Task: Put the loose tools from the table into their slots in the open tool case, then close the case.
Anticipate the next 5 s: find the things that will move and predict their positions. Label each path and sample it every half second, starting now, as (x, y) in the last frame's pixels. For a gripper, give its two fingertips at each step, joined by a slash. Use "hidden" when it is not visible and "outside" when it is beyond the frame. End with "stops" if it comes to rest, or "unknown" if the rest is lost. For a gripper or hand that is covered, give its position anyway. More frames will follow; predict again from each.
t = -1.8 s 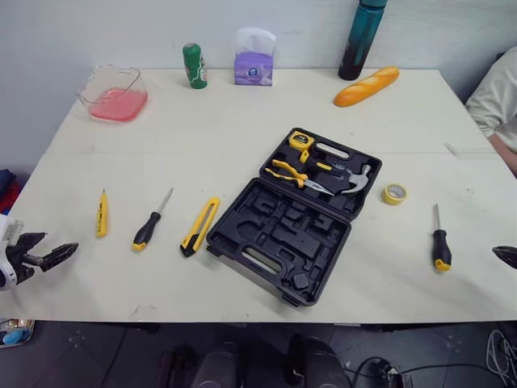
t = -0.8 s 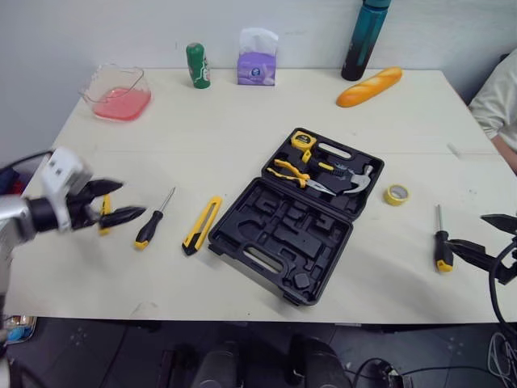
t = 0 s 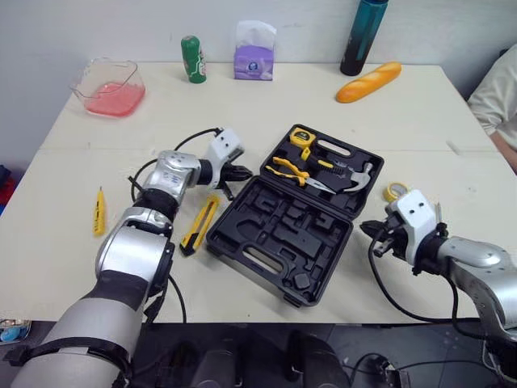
black tool case: (296, 215) (304, 220) (312, 224) stops
black and yellow screwdriver: hidden hidden hidden hidden hidden (149, 224) (149, 224) (149, 224) (149, 224) (151, 219) (206, 217)
left gripper: (251, 171)/(253, 175) (257, 181)/(258, 184) (262, 190)/(263, 194) (259, 200)/(260, 205) (246, 210)/(247, 216) (151, 219)/(168, 237) (24, 255)/(57, 262) (61, 235)/(94, 246) (122, 225)/(152, 235) (144, 221)/(160, 229) (200, 216)/(206, 226)
right gripper: (359, 226)/(363, 223) (365, 225)/(368, 222) (371, 224)/(374, 220) (368, 219)/(371, 214) (364, 211)/(368, 206) (414, 224)/(427, 211) outside (484, 231)/(496, 211) (353, 225)/(366, 184) (294, 226)/(299, 178) (307, 234)/(319, 191)

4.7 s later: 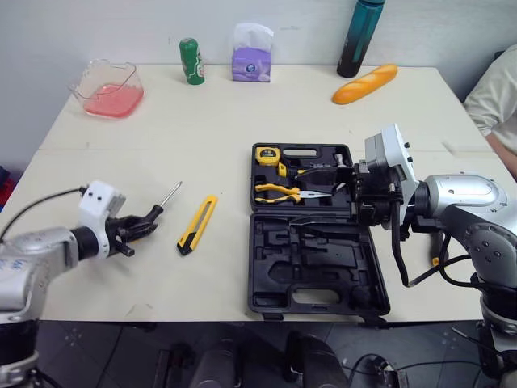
black and yellow screwdriver: (152, 216) (243, 218) (296, 220) (294, 220) (295, 222) stops
left gripper: (147, 218)/(157, 226) (235, 215)/(239, 227) (287, 213)/(288, 227) (288, 214)/(289, 227) (294, 209)/(294, 227) (306, 196)/(307, 214) (300, 217)/(303, 223) (300, 224)/(302, 232) (223, 227)/(232, 238) (131, 218)/(148, 237) (187, 198)/(197, 229)
right gripper: (288, 223)/(294, 176) (320, 242)/(335, 200) (343, 252)/(366, 217) (349, 251)/(376, 220) (349, 251)/(376, 221) (349, 254)/(376, 223) (354, 254)/(381, 225) (360, 257)/(388, 230) (416, 265)/(442, 243) (482, 270)/(507, 257) (449, 262)/(484, 252)

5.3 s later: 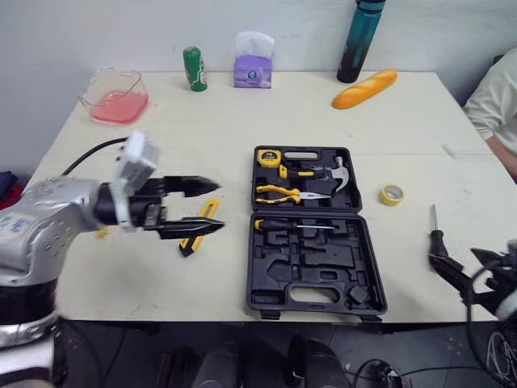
black and yellow screwdriver: (439, 242) (439, 242) (414, 232) (382, 221) (354, 224) (327, 238) stops
left gripper: (220, 186)/(225, 224) (286, 186)/(281, 231) (283, 194)/(278, 238) (263, 204)/(261, 245) (256, 209)/(254, 249) (256, 209)/(254, 251) (258, 206)/(257, 246) (264, 208)/(262, 249) (267, 209)/(266, 251) (251, 210)/(253, 249) (146, 230)/(167, 249)
right gripper: (429, 258)/(470, 250) (413, 251)/(453, 247) (397, 244)/(426, 236) (381, 236)/(397, 222) (360, 238)/(367, 222) (334, 246)/(338, 230) (336, 259)/(346, 220) (324, 243)/(329, 225) (317, 234)/(318, 229) (330, 233)/(334, 226) (415, 233)/(434, 215)

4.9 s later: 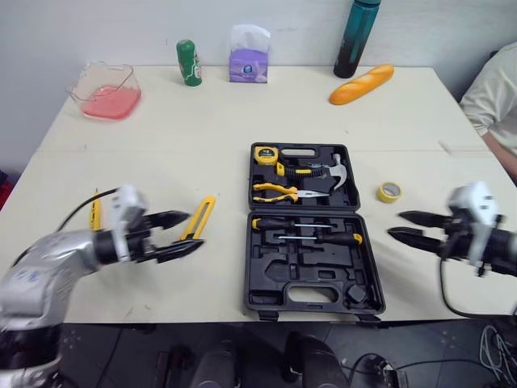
yellow voltage tester pen: (100, 214) (100, 214) (100, 214) (100, 214) (111, 202) (177, 200) (279, 235) (291, 245) stops
left gripper: (190, 216)/(205, 241) (63, 255)/(95, 261) (74, 241)/(105, 240) (89, 222)/(109, 219) (103, 208)/(114, 211) (163, 202)/(172, 212) (261, 226)/(263, 241) (274, 236)/(275, 249) (281, 236)/(282, 250) (299, 226)/(298, 241) (297, 235)/(297, 245)
right gripper: (387, 231)/(398, 214) (470, 231)/(503, 212) (400, 224)/(424, 194) (283, 225)/(289, 179) (264, 228)/(267, 182) (292, 247)/(301, 202) (339, 287)/(350, 246) (346, 292)/(356, 252) (346, 291)/(358, 250) stops

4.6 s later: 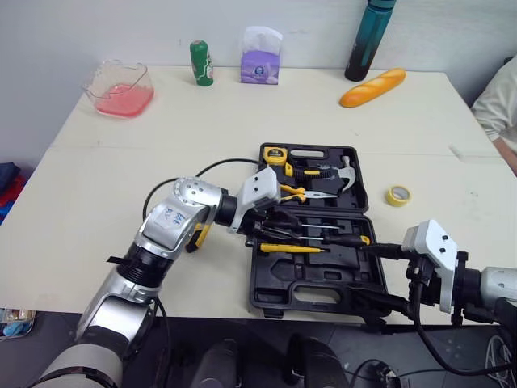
yellow utility knife: (199, 226) hidden hidden (199, 226) (199, 226) (199, 226) (199, 226) (225, 218) (262, 220) (303, 259) (314, 272)
left gripper: (302, 224)/(301, 239) (296, 238)/(296, 246) (292, 237)/(292, 247) (236, 225)/(241, 241) (96, 226)/(119, 239) (131, 217)/(156, 233) (178, 228)/(200, 236) (210, 217)/(223, 231) (245, 212)/(250, 233) (287, 247)/(288, 267) (297, 259)/(299, 283)
right gripper: (347, 288)/(359, 248) (349, 288)/(362, 249) (358, 280)/(374, 243) (370, 269)/(389, 234) outside (439, 250)/(459, 222) (325, 252)/(336, 206) (324, 266)/(334, 221) (348, 286)/(363, 244) (365, 317)/(390, 275) (374, 314)/(397, 275)

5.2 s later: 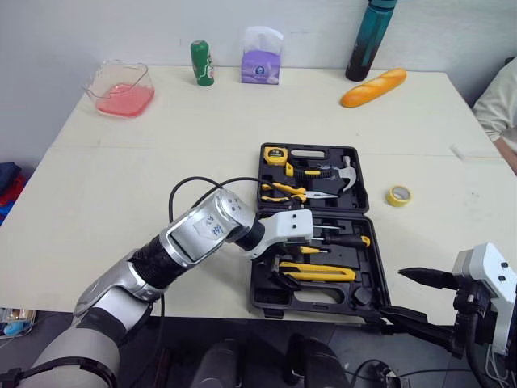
yellow tape roll: (393, 193) (393, 193) (393, 193) (393, 193) (393, 193) (393, 193) (393, 193) (393, 193) (389, 195) (370, 238) (361, 280)
left gripper: (299, 258)/(301, 289) (318, 251)/(314, 262) (306, 271)/(305, 276) (242, 248)/(250, 256) (179, 225)/(196, 237) (147, 198)/(169, 217) (231, 165)/(243, 200) (269, 167)/(277, 208) (285, 168)/(291, 212) (289, 203)/(282, 250) (284, 241)/(278, 291)
right gripper: (378, 310)/(397, 272) (374, 307)/(394, 269) (370, 307)/(391, 269) (415, 292)/(436, 261) (459, 278)/(480, 253) (482, 257)/(504, 235) (425, 220)/(447, 189) (394, 217)/(406, 187) (382, 210)/(389, 188) (365, 252)/(371, 235) (353, 299)/(360, 282)

